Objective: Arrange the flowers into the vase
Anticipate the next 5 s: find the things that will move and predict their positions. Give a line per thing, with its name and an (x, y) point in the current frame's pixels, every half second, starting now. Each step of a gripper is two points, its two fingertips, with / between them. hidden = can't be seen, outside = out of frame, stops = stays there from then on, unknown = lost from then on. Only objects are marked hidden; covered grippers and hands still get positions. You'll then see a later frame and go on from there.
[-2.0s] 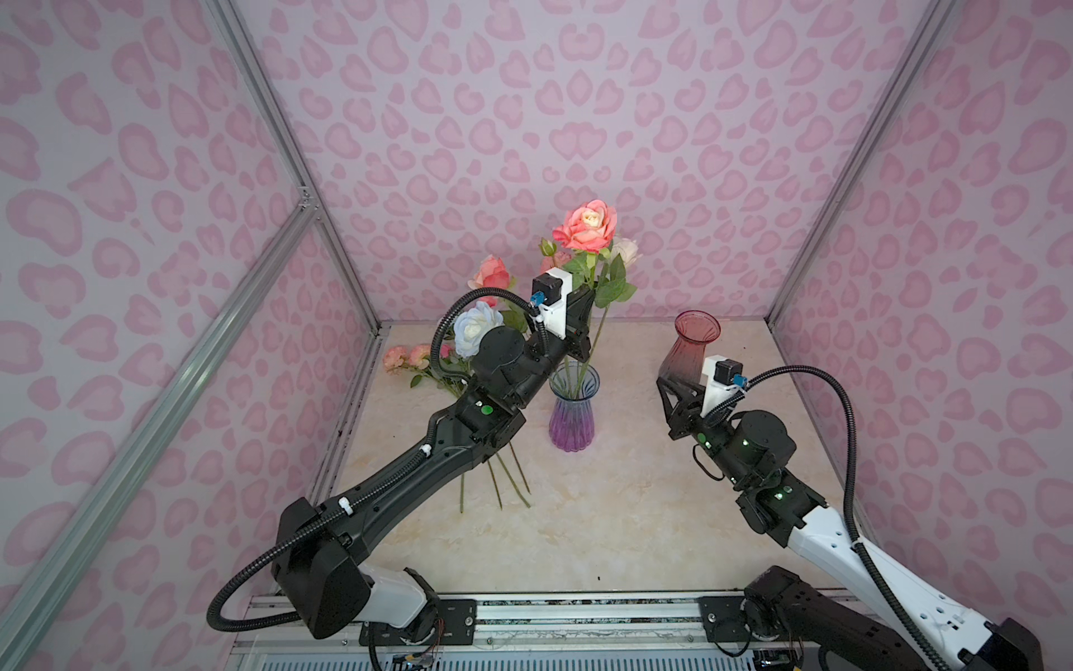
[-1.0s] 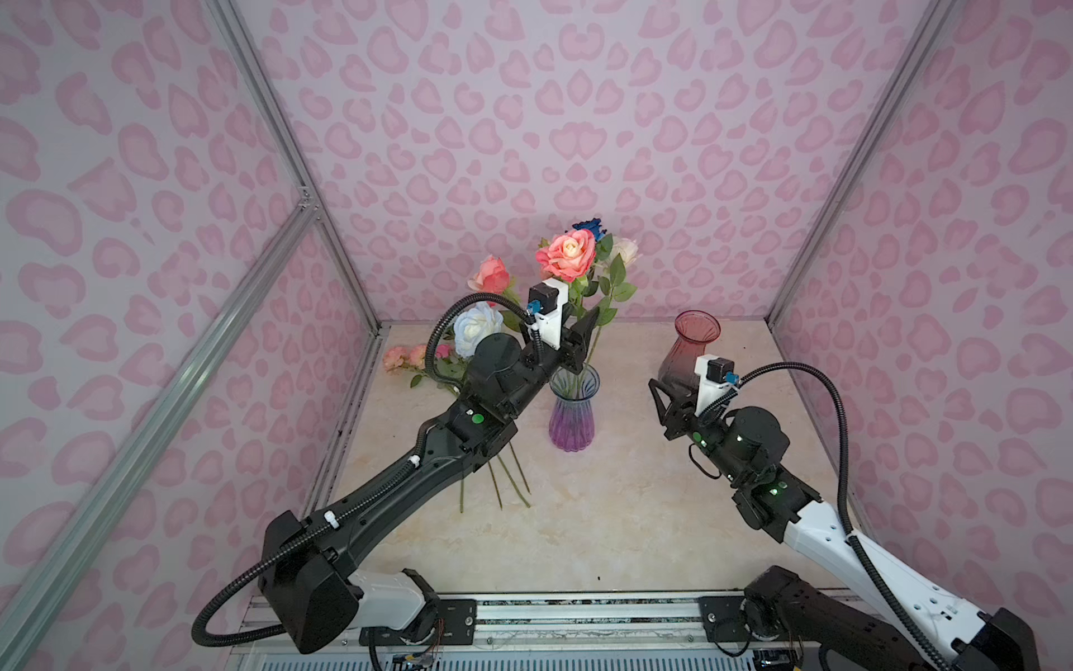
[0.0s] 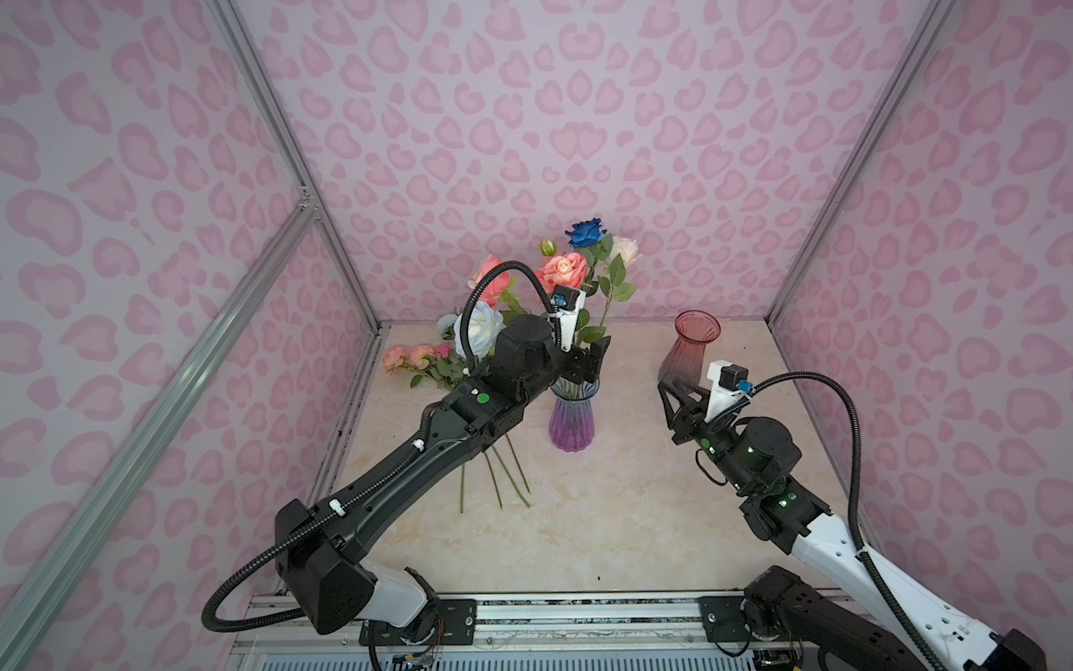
large coral rose: (568, 334) (562, 329) (560, 325) (558, 325) (558, 325) (558, 325) (558, 325) (558, 325) (556, 322) (555, 319) (549, 313)
robot's left gripper: (568, 321)/(608, 338) (560, 341)/(604, 360) (566, 343)/(613, 373) (460, 346)/(516, 374) (418, 411)/(471, 408) (515, 449)/(516, 449) (550, 449)/(551, 449) (561, 446)/(562, 446) (568, 442)/(569, 441) (571, 435)/(571, 435) (573, 433)/(574, 433)
robot's right gripper: (660, 383)/(673, 380) (661, 383)/(674, 380) (641, 388)/(659, 382) (601, 416)/(629, 397) (594, 437)/(622, 420) (603, 426)/(609, 424) (600, 443)/(602, 443) (587, 443)/(589, 443) stops

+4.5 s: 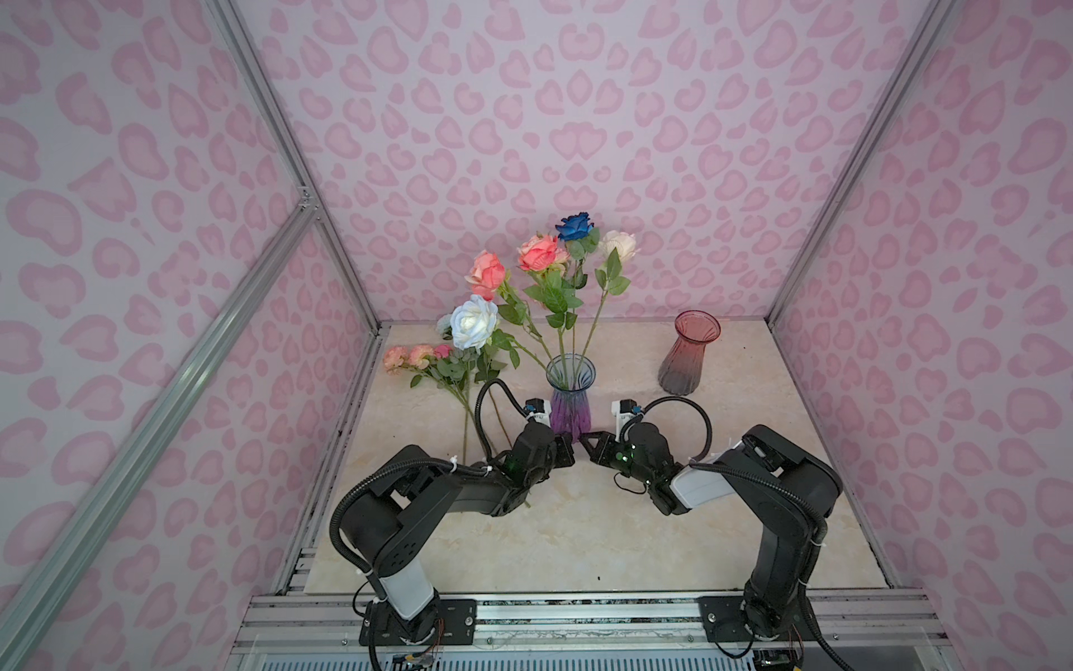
large coral rose: (555, 319) (549, 313) (545, 303) (542, 294) (539, 285) (539, 279) stops
purple and blue glass vase: (570, 399) (570, 392) (567, 381) (564, 371) (561, 364) (559, 358) stops
robot's left gripper: (571, 435)/(571, 435) (573, 433)/(574, 433) (571, 423)/(571, 423) (569, 409)/(569, 408) (564, 400)/(564, 400) (561, 396)/(562, 396) (560, 393)/(561, 393) (556, 396)/(557, 396) (555, 407)/(556, 407) (536, 412)/(537, 412) (502, 419)/(528, 415)
robot's right gripper: (580, 436)/(583, 437) (586, 438)/(589, 439) (596, 436)/(599, 437) (608, 433)/(612, 434) (617, 431)/(621, 431) (626, 426)/(631, 427) (644, 421)/(649, 421) (658, 412)/(667, 412) (669, 409)/(680, 410) (681, 359)/(711, 362) (718, 299)/(752, 308)

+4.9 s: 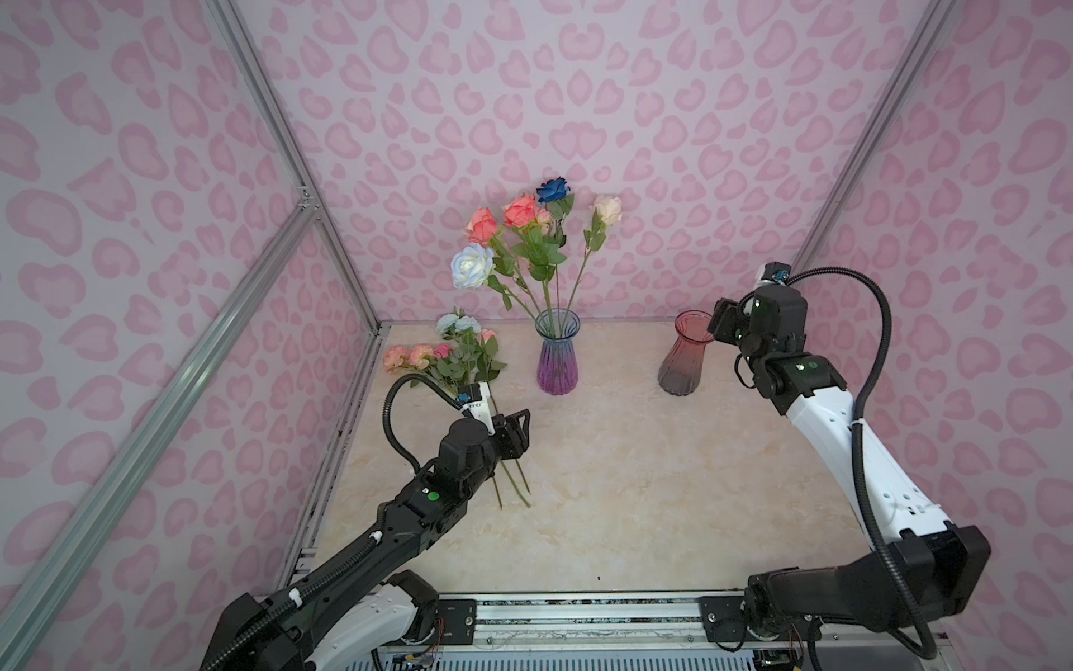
red glass vase: (687, 352) (687, 352) (687, 352) (687, 352) (687, 351) (685, 351) (683, 352) (680, 349) (667, 347) (642, 367) (610, 401)
robot's left gripper: (504, 416)/(528, 412) (496, 420)/(527, 418) (486, 423)/(517, 420) (474, 424)/(506, 419) (473, 425)/(505, 421) (473, 425)/(504, 421) (474, 423)/(505, 419) (478, 418)/(508, 415) (477, 419)/(507, 415) (466, 418)/(497, 414) (456, 422)/(487, 416)
robot's right gripper: (718, 304)/(752, 313) (717, 305)/(743, 314) (707, 321)/(726, 329) (705, 320)/(718, 326) (700, 324)/(712, 330) (701, 326)/(706, 329) (701, 330)/(705, 333) (697, 332)/(700, 334) (687, 334)/(690, 335) (665, 347)/(668, 348) (625, 386)/(628, 386)

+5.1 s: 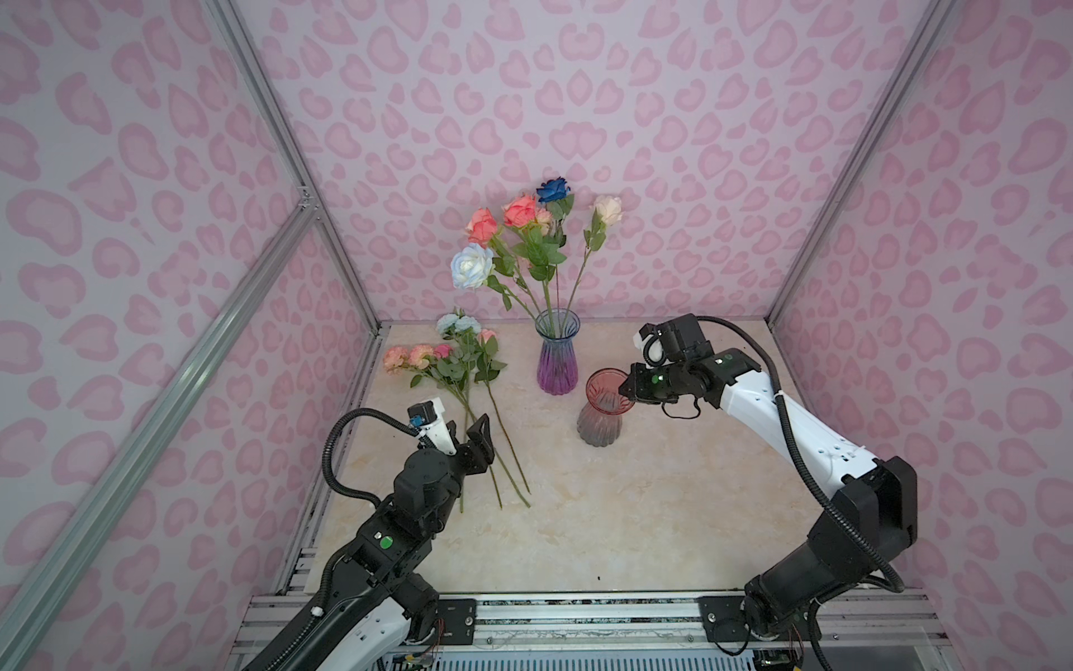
light pink rose: (498, 403) (498, 403) (498, 403) (498, 403) (498, 403) (498, 403) (498, 403) (498, 403) (498, 403) (503, 408) (514, 428)
robot's left gripper: (455, 422)/(486, 416) (462, 422)/(493, 417) (472, 417)/(502, 414) (479, 418)/(510, 416) (471, 412)/(504, 409) (444, 402)/(465, 391) (451, 385)/(464, 377) (453, 385)/(462, 380) (457, 386)/(464, 382) (456, 374)/(457, 373) (450, 366)/(451, 366)
robot's right gripper: (620, 389)/(623, 389) (606, 390)/(609, 390) (605, 389)/(608, 389) (600, 378)/(607, 379) (609, 363)/(620, 364) (637, 374)/(648, 374) (637, 388)/(647, 388) (639, 387)/(649, 387) stops

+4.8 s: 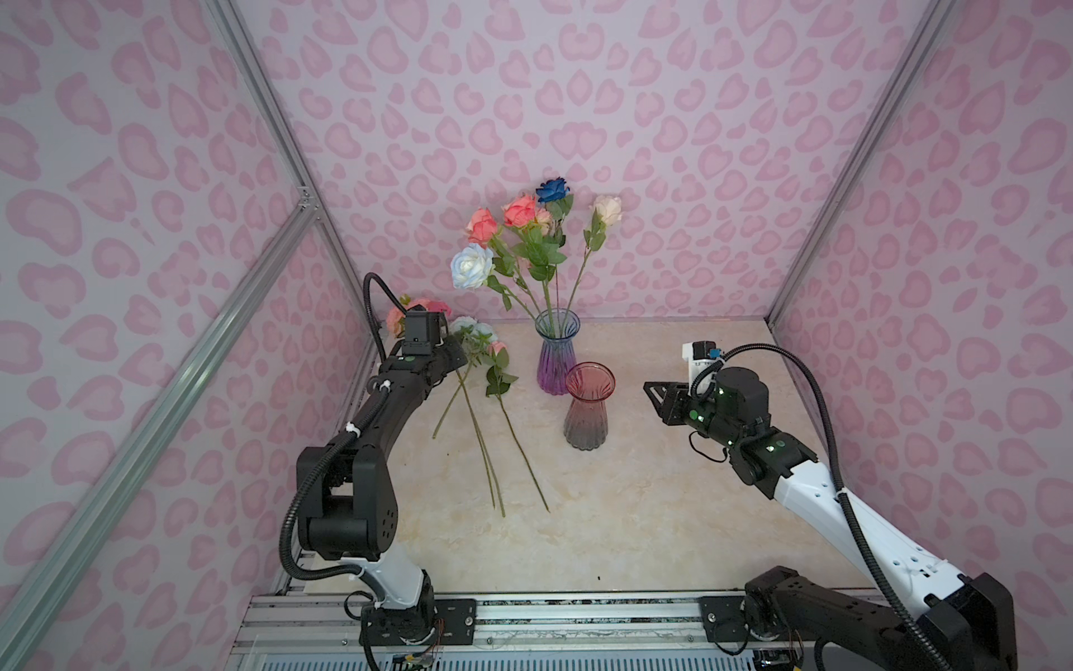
light pink rose: (510, 416) (522, 447) (528, 460) (529, 460) (530, 460) (540, 455) (553, 450) (544, 450) (544, 430) (574, 355) (586, 330)
magenta rose: (464, 394) (464, 419) (463, 434) (460, 441) (473, 455) stops
peach flower spray: (451, 391) (456, 415) (455, 429) (452, 438) (458, 445) stops
pale blue flower spray: (466, 367) (468, 395) (467, 410) (464, 416) (463, 431) stops
robot's left gripper: (450, 354)/(452, 353) (452, 365)/(454, 364) (453, 376)/(455, 375) (441, 395)/(442, 394) (433, 406)/(440, 403) (437, 404)/(444, 401) (438, 401)/(445, 398) (434, 393)/(441, 389) stops
robot's right gripper: (645, 385)/(655, 385) (638, 386)/(647, 386) (566, 414)/(578, 407) (523, 439)/(537, 428) (515, 424)/(531, 413) (520, 418)/(536, 408) (522, 420)/(522, 419) (512, 415)/(513, 415) (508, 431)/(509, 430) (548, 363)/(549, 363) (599, 242)/(600, 241)

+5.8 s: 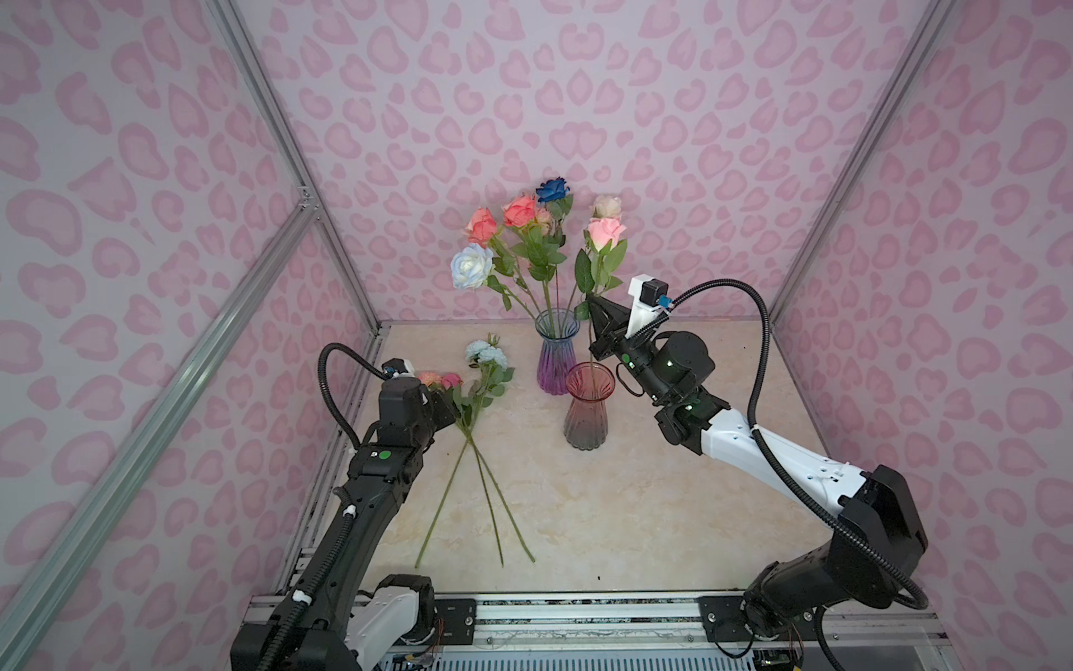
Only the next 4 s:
light pink rose: (597, 310) (587, 321) (577, 332) stops
magenta rose: (476, 460) (476, 460) (476, 460) (476, 460) (476, 460) (474, 467) (473, 470) (474, 468) (466, 432)
robot's left gripper: (435, 398)/(442, 394) (439, 396)/(446, 392) (444, 395)/(451, 391) (453, 413)/(457, 410) (468, 418)/(470, 416) (474, 434)/(478, 432) (468, 445)/(475, 442) (473, 457)/(475, 456) (467, 421)/(469, 420)
robot's right gripper: (588, 297)/(589, 297) (585, 330)/(598, 327) (604, 348)/(619, 343) (621, 385)/(637, 378) (612, 390)/(627, 383) stops

